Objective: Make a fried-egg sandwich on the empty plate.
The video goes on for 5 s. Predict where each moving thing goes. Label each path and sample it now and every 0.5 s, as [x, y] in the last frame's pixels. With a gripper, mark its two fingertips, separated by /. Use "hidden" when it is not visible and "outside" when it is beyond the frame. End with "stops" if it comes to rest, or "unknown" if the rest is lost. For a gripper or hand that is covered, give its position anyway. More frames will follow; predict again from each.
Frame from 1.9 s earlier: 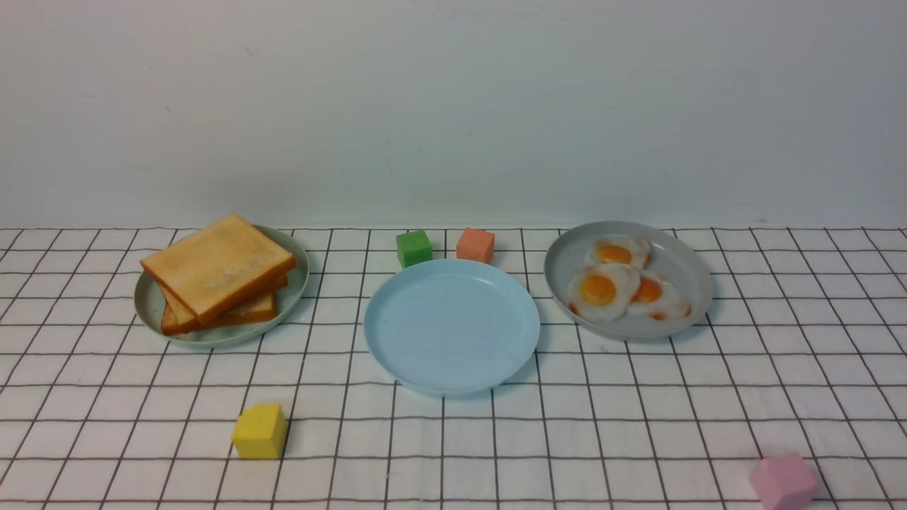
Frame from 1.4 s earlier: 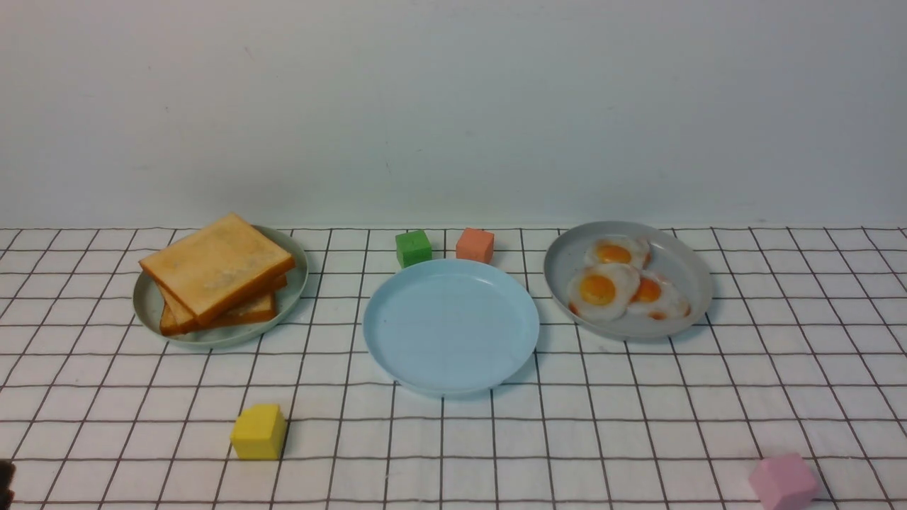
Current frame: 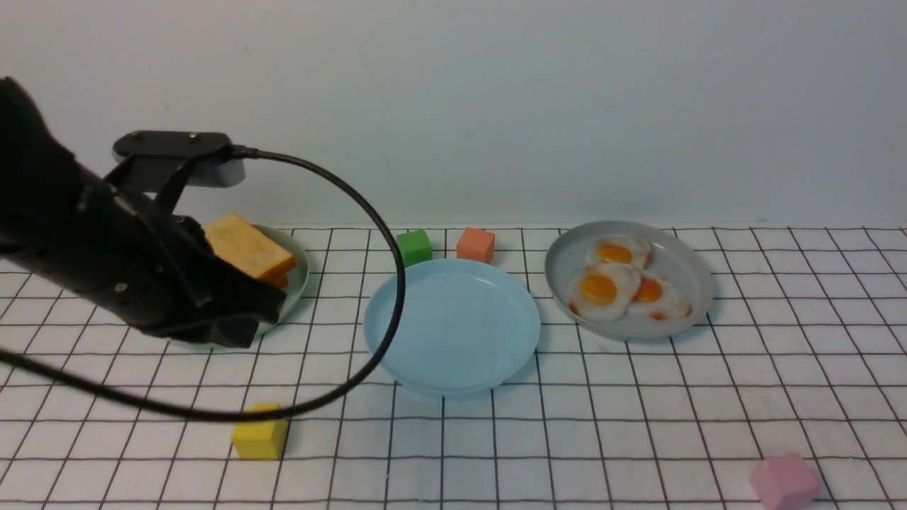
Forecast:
toast slice: [218, 266] [218, 266] [218, 266] [218, 266] [217, 266] [214, 266] [259, 241] [394, 263] [462, 304] [457, 320] [453, 330]
robot's left gripper: [243, 337]/[247, 337] [213, 282]/[217, 282] [197, 274]/[221, 282] [186, 281]/[221, 296] [203, 278]/[241, 303] [210, 288]/[234, 305] [213, 255]/[221, 260] [428, 289]/[433, 295] [447, 324]/[454, 336] [419, 319]/[453, 355] [339, 256]/[339, 256]
robot's right gripper: outside outside outside outside outside outside outside outside outside [905, 408]/outside [706, 280]/[722, 278]

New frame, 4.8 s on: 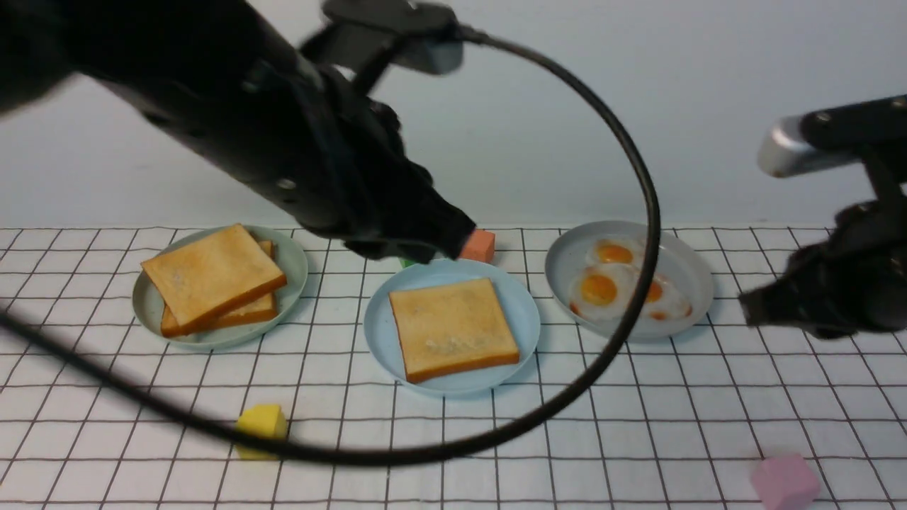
fried egg: [602, 292] [602, 292] [602, 292] [602, 292] [596, 289] [594, 291] [604, 279] [512, 278] [438, 314] [457, 322] [456, 322]
robot's left gripper: [421, 244]/[432, 249] [264, 392]/[264, 392] [302, 410]/[302, 410] [301, 416]/[301, 416] [300, 428]/[300, 428] [296, 447]/[296, 447] [294, 454]/[294, 454] [277, 410]/[277, 410] [250, 359]/[250, 359] [251, 361]/[251, 361] [256, 317]/[256, 317]
robot's right gripper: [770, 309]/[784, 305] [637, 274]/[670, 274] [606, 264]/[649, 262] [602, 279]/[644, 275] [602, 278]/[631, 274] [620, 274]/[625, 273] [633, 253]/[638, 252] [573, 227]/[577, 227] [469, 283]/[474, 283] [468, 289]/[508, 286] [603, 278]/[614, 274]

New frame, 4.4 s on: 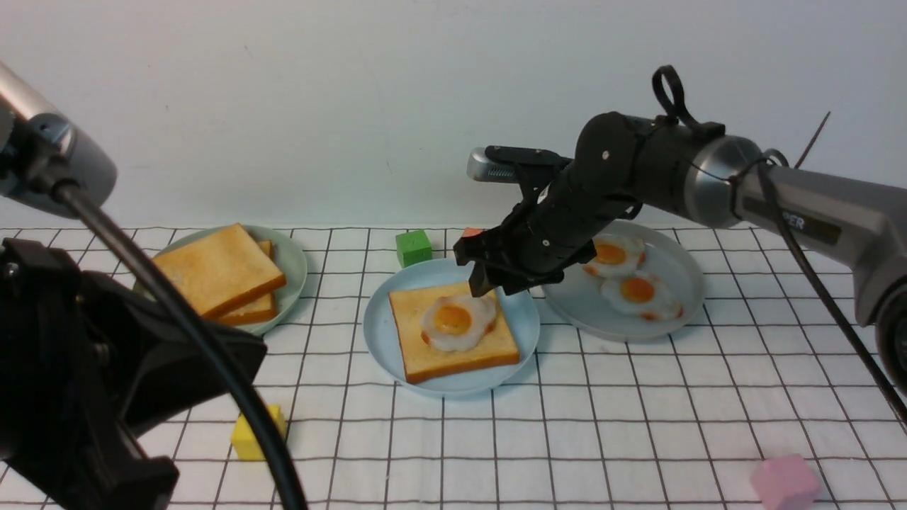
toast slice: [213, 276] [213, 276] [213, 276] [213, 276] [205, 277] [254, 283] [390, 296] [447, 307] [450, 317] stops
robot's left gripper: [250, 359]/[250, 359] [266, 341]/[266, 341] [224, 295]/[225, 295] [204, 281]/[237, 297] [212, 295]/[236, 308] [231, 275]/[233, 276] [403, 295]/[404, 297] [448, 329]/[449, 331] [450, 343]/[457, 360] [436, 304]/[457, 339] [225, 233]/[225, 233]
robot's right gripper: [472, 287]/[501, 285] [567, 252]/[591, 244] [731, 356]/[732, 355] [759, 367]/[762, 365] [749, 379]/[754, 376] [810, 370]/[817, 365] outside outside outside outside outside

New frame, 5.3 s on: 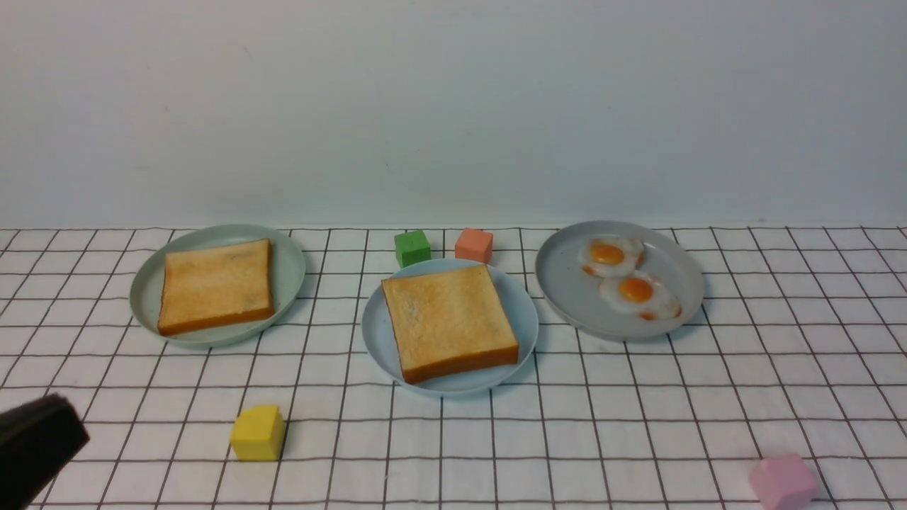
robot's left gripper: [75, 417]/[75, 417] outside outside outside outside outside outside outside stops

